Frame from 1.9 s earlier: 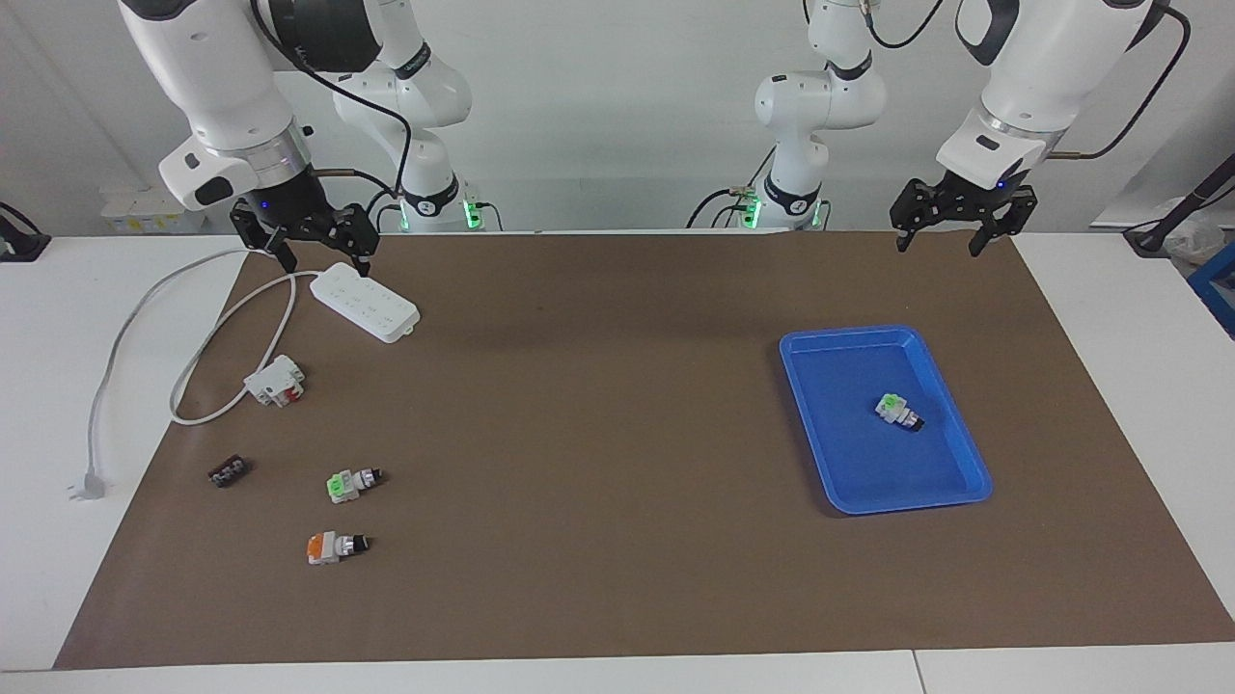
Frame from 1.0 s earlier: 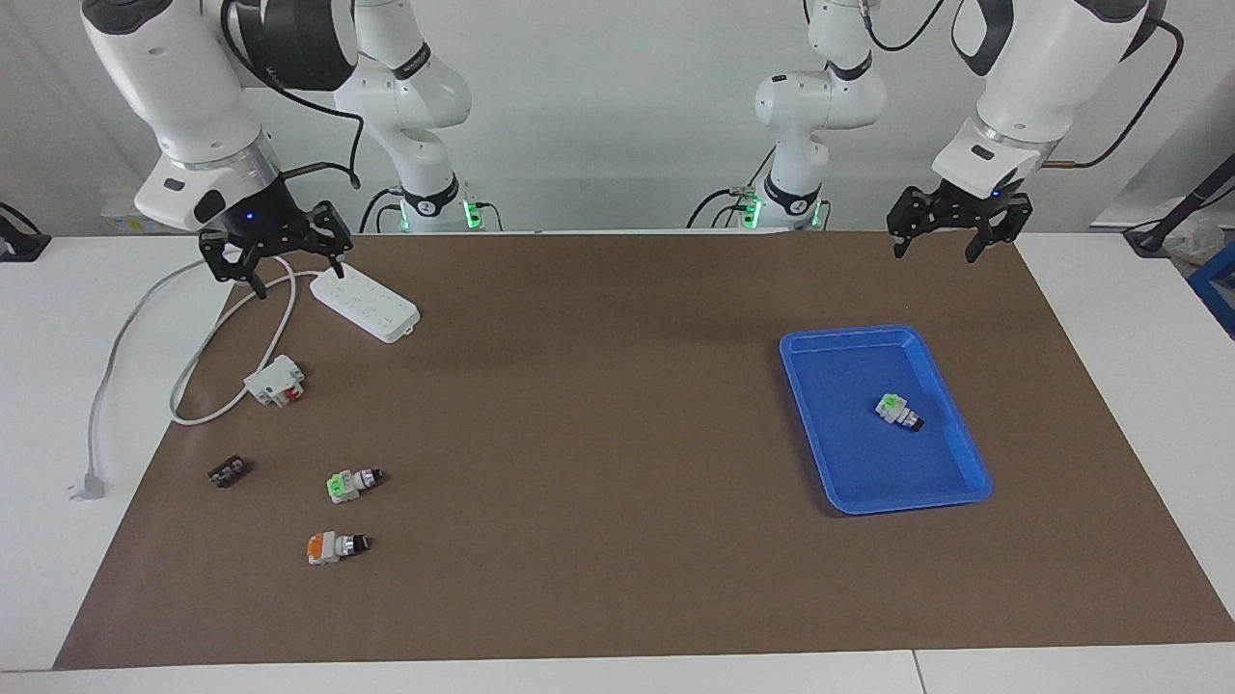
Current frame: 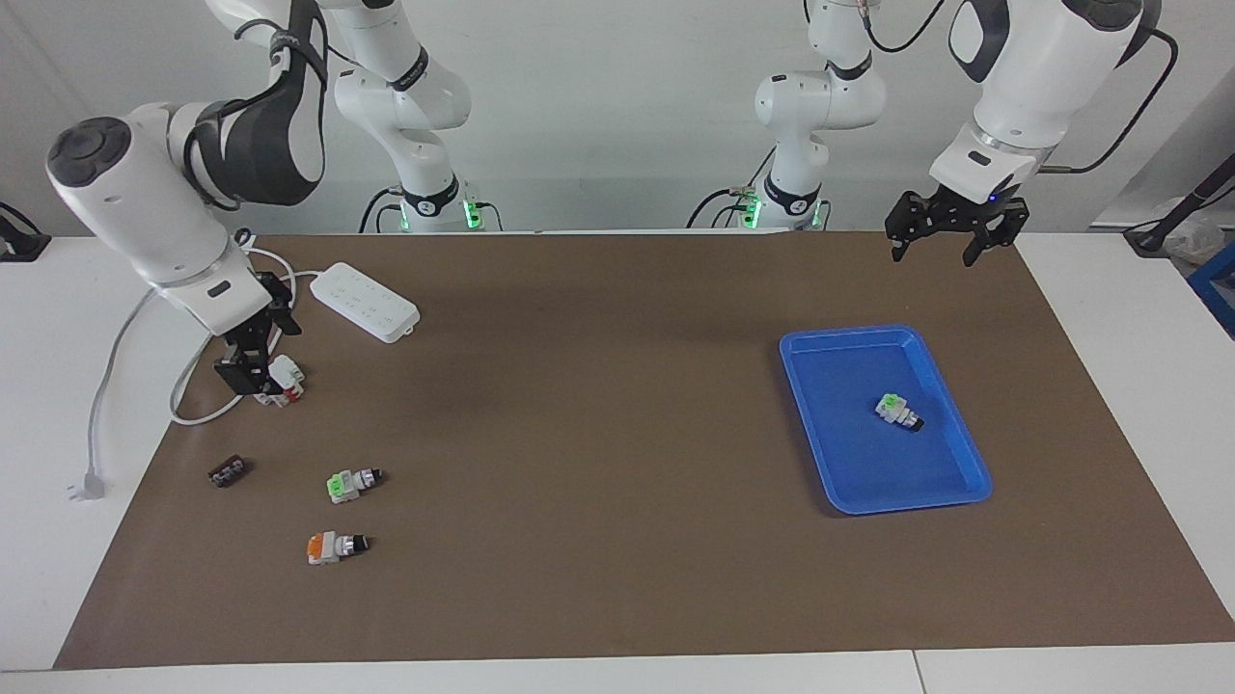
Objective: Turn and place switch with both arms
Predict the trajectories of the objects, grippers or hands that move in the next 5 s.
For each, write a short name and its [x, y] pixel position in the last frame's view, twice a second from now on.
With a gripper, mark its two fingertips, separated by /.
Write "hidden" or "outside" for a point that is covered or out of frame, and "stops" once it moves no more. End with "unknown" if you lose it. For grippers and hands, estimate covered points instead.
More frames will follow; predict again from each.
small grey switch with green end and black knob: [353, 484] [353, 484] [353, 484] [353, 484] [355, 482] [358, 474] [399, 431] [462, 366] [532, 304] [582, 264] [604, 251]
robot's left gripper: [901, 256]/[967, 260] [902, 256]/[968, 260] [902, 256]/[968, 260] [902, 256]/[968, 260] [902, 256]/[968, 260] [902, 256]/[968, 260] [902, 256]/[968, 260] [895, 256]/[961, 260] [821, 251]/[874, 266] [743, 240]/[781, 264] [694, 235]/[723, 257]
robot's right gripper: [277, 393]/[293, 338] [289, 444]/[290, 389] [323, 491]/[314, 441] [343, 507]/[327, 461] [354, 512]/[339, 469] [351, 500]/[346, 479] [393, 460]/[388, 439] [463, 385]/[458, 365] [530, 329]/[525, 309] [575, 289]/[572, 267] [599, 274]/[596, 252]

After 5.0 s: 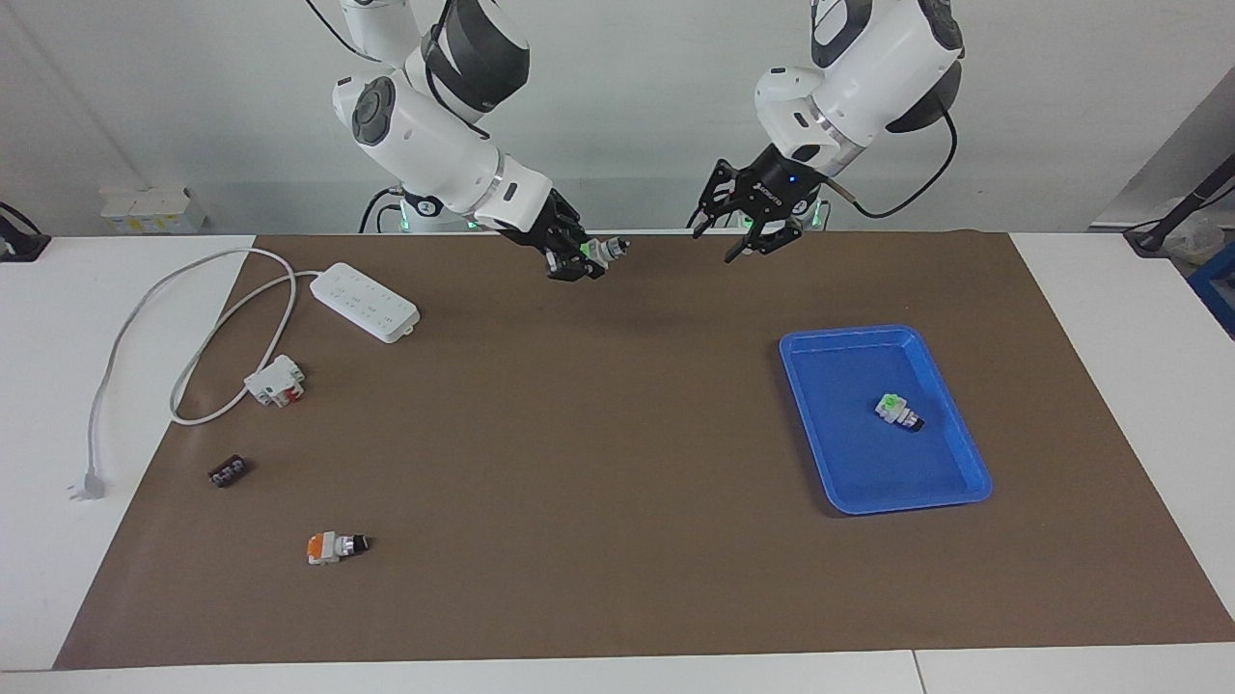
robot's left gripper: [697, 236]/[727, 258] [653, 222]/[678, 245] [632, 225]/[656, 246] [625, 238]/[646, 257] [619, 240]/[640, 259] [615, 241]/[633, 257] [614, 242]/[630, 257] stops

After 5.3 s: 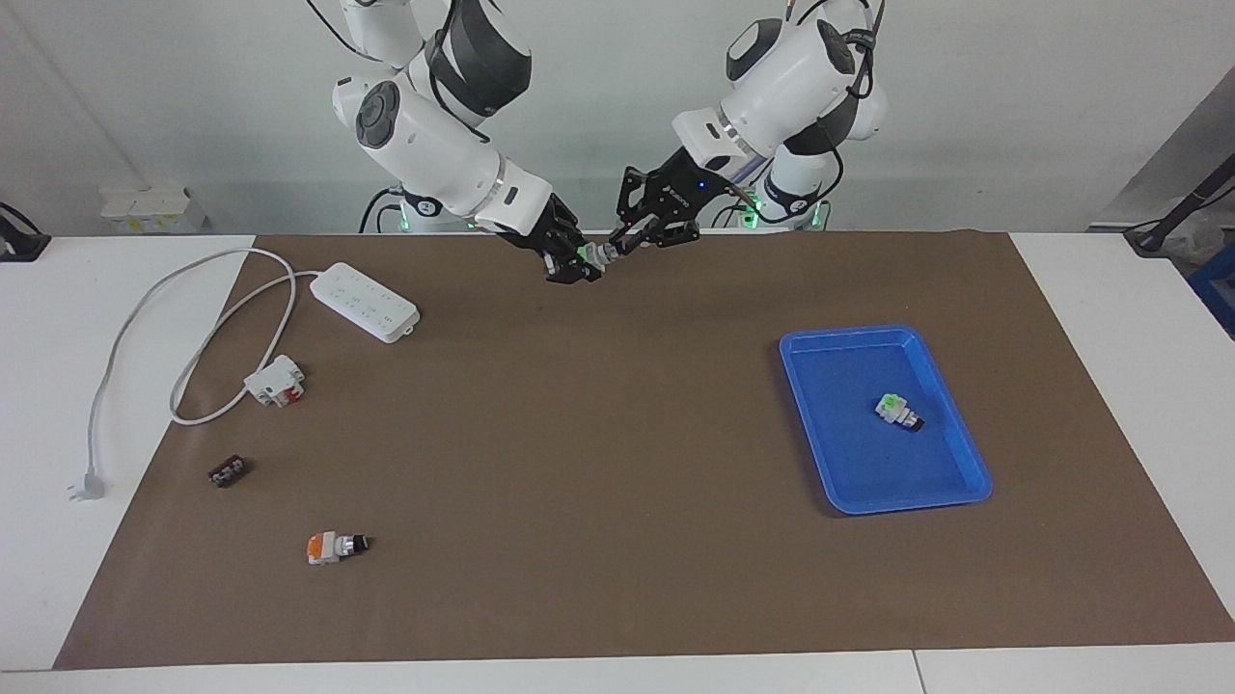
small grey switch with green end and black knob: [600, 254] [600, 251] [600, 249] [601, 249] [602, 249] [602, 251] [602, 251] [602, 253] [609, 260] [641, 280] [703, 308]
robot's left gripper: [612, 241]/[623, 250] [611, 241]/[621, 247] [611, 241]/[620, 245] [614, 241]/[622, 243] [616, 243]/[622, 242] [620, 244]/[623, 243] [621, 244]/[623, 242] [624, 245]/[626, 243] [627, 247]/[629, 245] [659, 269]/[663, 269] [714, 293]/[719, 293]
robot's right gripper: [596, 276]/[593, 255] [595, 274]/[592, 253] [594, 273]/[591, 252] [597, 272]/[593, 251] [597, 272]/[594, 250] [597, 273]/[594, 252] [597, 273]/[594, 252] [595, 276]/[592, 251] [577, 298]/[573, 252] [504, 328]/[519, 279] [387, 340]/[435, 293]

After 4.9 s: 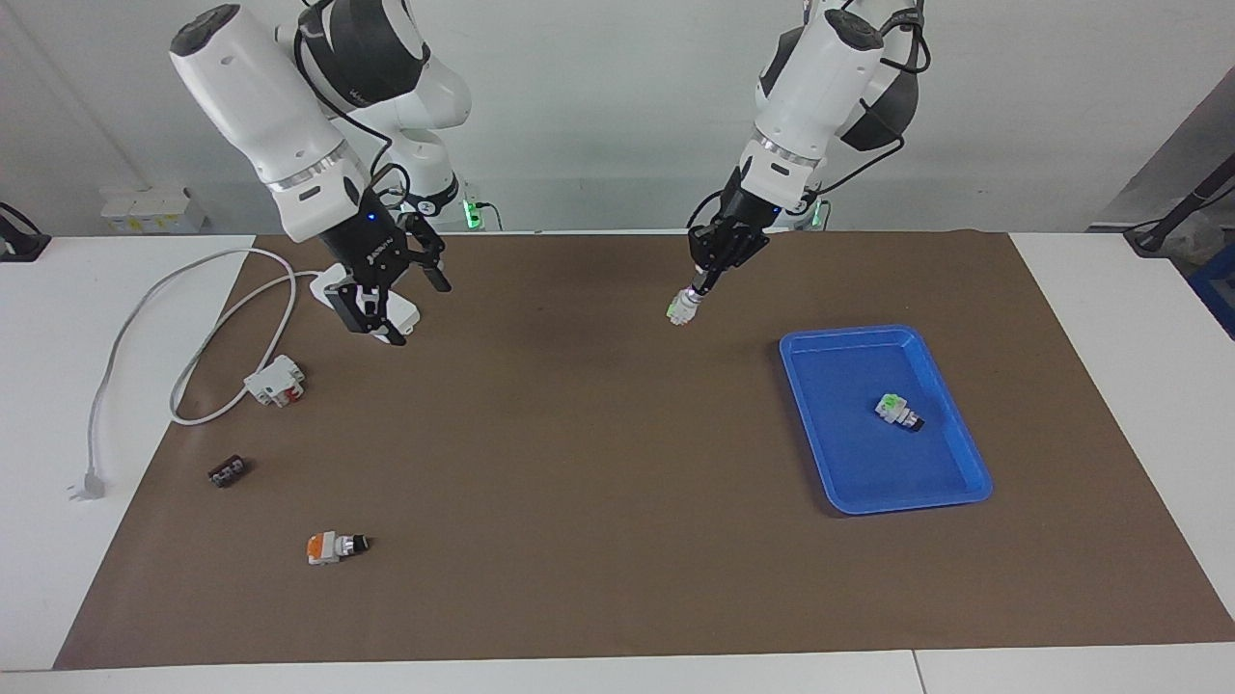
small grey switch with green end and black knob: [685, 303] [758, 325] [822, 331] [865, 330] [869, 335] [876, 340] [880, 360] [873, 387] [867, 397] [852, 399] [829, 399]
robot's left gripper: [698, 287]/[703, 287] [770, 309]/[775, 308] [830, 315]/[837, 315] [876, 314]/[882, 313] [879, 323]/[885, 321] [887, 324]/[893, 323] [891, 346]/[897, 345] [884, 380]/[889, 378] [879, 385]/[884, 383] [871, 390]/[890, 383] [877, 381]/[907, 371]
robot's right gripper: [405, 342]/[446, 293] [357, 335]/[425, 300] [322, 326]/[399, 310] [296, 285]/[367, 282] [295, 262]/[364, 263] stops

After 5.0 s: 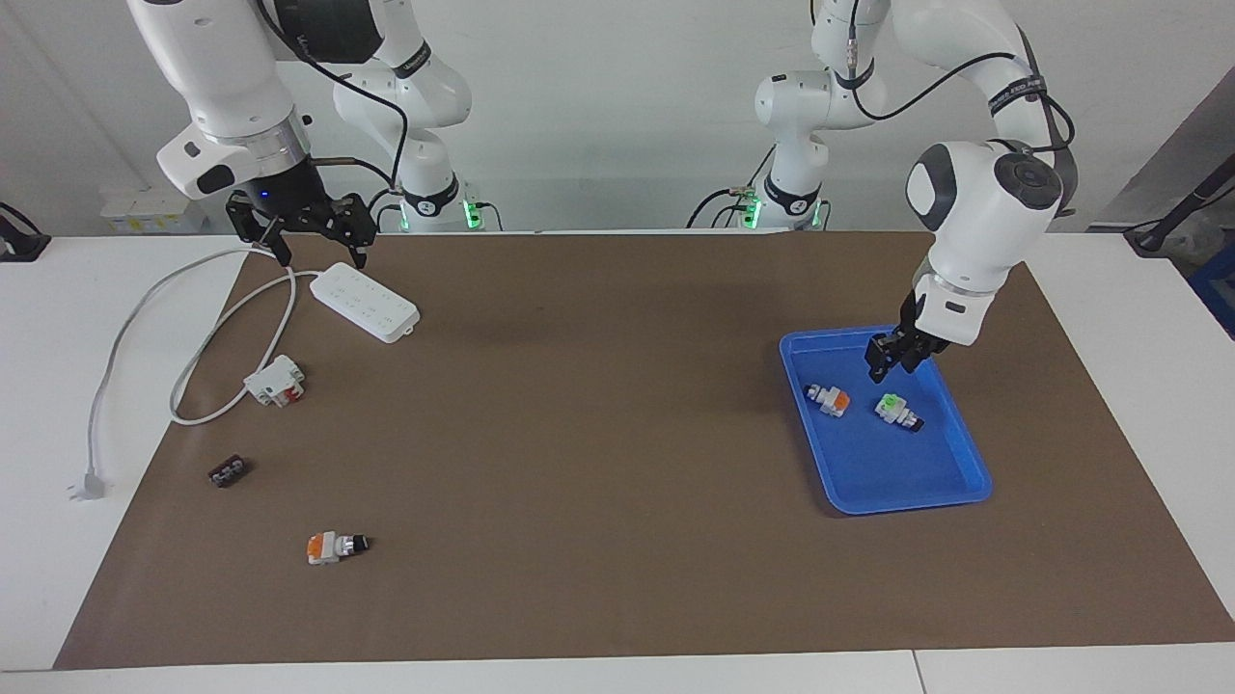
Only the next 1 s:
robot's left gripper: [877, 379]/[907, 369] [879, 325]/[914, 316] [906, 245]/[959, 244]

